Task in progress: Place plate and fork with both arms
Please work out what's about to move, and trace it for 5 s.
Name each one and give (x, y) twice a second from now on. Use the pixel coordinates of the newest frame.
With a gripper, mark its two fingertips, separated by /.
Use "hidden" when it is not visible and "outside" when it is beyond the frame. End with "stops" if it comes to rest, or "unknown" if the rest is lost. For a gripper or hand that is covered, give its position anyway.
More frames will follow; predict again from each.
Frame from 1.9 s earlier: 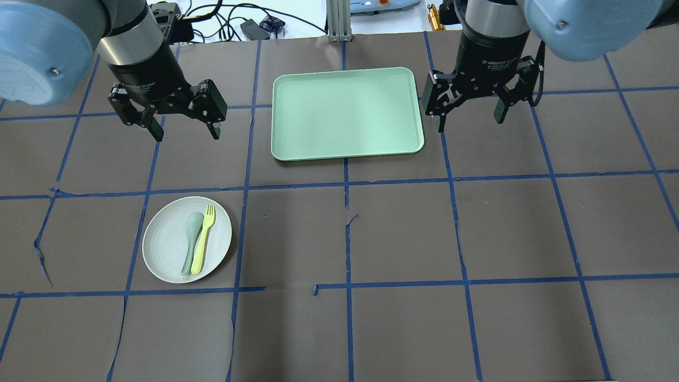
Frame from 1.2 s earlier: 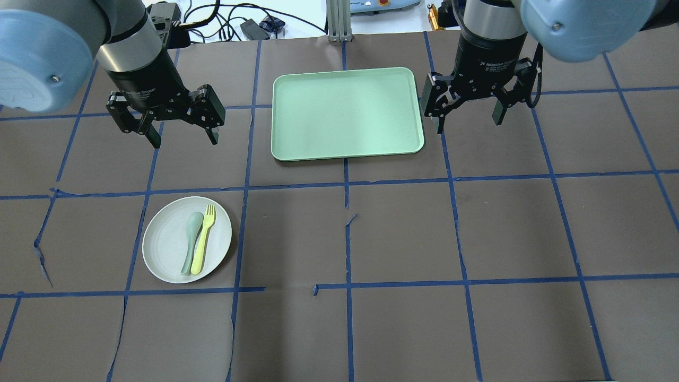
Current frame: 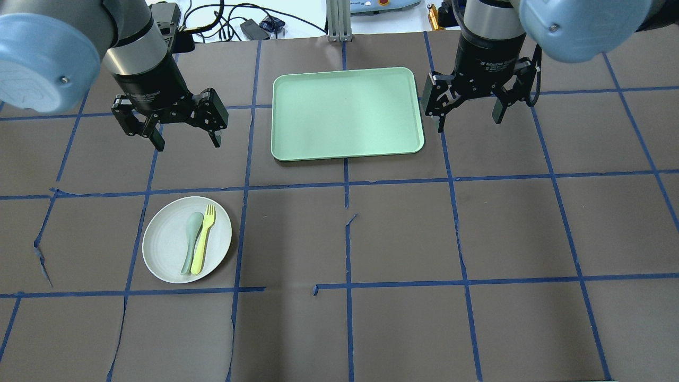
white round plate: (187, 239) (187, 239) (187, 239) (187, 239) (187, 238) (185, 236) (199, 216) (230, 178) (260, 140) (317, 108) (347, 109)
yellow plastic fork: (203, 240) (203, 240) (203, 240) (203, 240) (202, 240) (201, 238) (215, 218) (245, 180) (275, 141) (331, 109) (359, 111)
pale green spoon: (192, 240) (192, 240) (192, 240) (192, 240) (192, 239) (191, 237) (204, 218) (234, 181) (265, 144) (320, 113) (349, 115)
robot's left gripper: (166, 151)/(218, 147) (163, 155)/(214, 151) (133, 167)/(178, 164) (118, 210)/(153, 210) (138, 238)/(163, 240) (151, 241)/(157, 242) (145, 224)/(147, 224) (159, 184)/(161, 184) (224, 137)/(225, 136) (285, 116)/(287, 115) (311, 119)/(312, 118)

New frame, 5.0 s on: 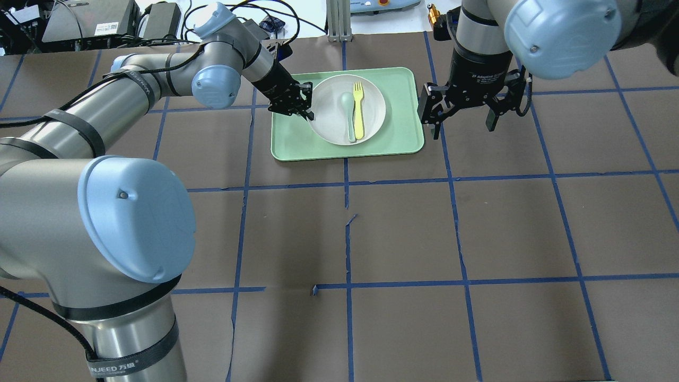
robot's left gripper: (310, 118)/(312, 118) (312, 120)/(319, 117) (274, 107)/(304, 99) (190, 124)/(228, 123) (163, 149)/(201, 146) (164, 157)/(203, 154) (168, 163)/(206, 160) stops
robot's right gripper: (437, 135)/(487, 128) (436, 133)/(486, 126) (424, 103)/(471, 98) (397, 93)/(431, 89) (371, 94)/(393, 93) (360, 97)/(378, 96) (359, 108)/(375, 107) (358, 113)/(374, 112) (357, 116)/(373, 115) (358, 117)/(372, 116) (363, 117)/(368, 116)

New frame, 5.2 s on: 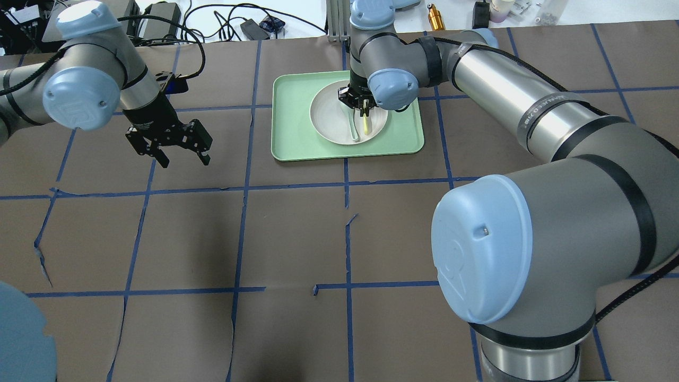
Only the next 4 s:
yellow plastic fork: (366, 108) (376, 91) (401, 93) (406, 103) stops
robot's left gripper: (169, 166)/(207, 163) (169, 165)/(206, 162) (169, 164)/(207, 162) (169, 164)/(207, 161) (164, 156)/(203, 155) (163, 144)/(208, 141) (181, 153)/(230, 152) (174, 150)/(225, 149) (179, 149)/(232, 144)
robot's right gripper: (364, 111)/(367, 111) (377, 87)/(380, 87) (400, 98)/(403, 98) (398, 102)/(411, 103) (408, 93)/(445, 92) (436, 111)/(482, 107) (441, 127)/(494, 122) stops

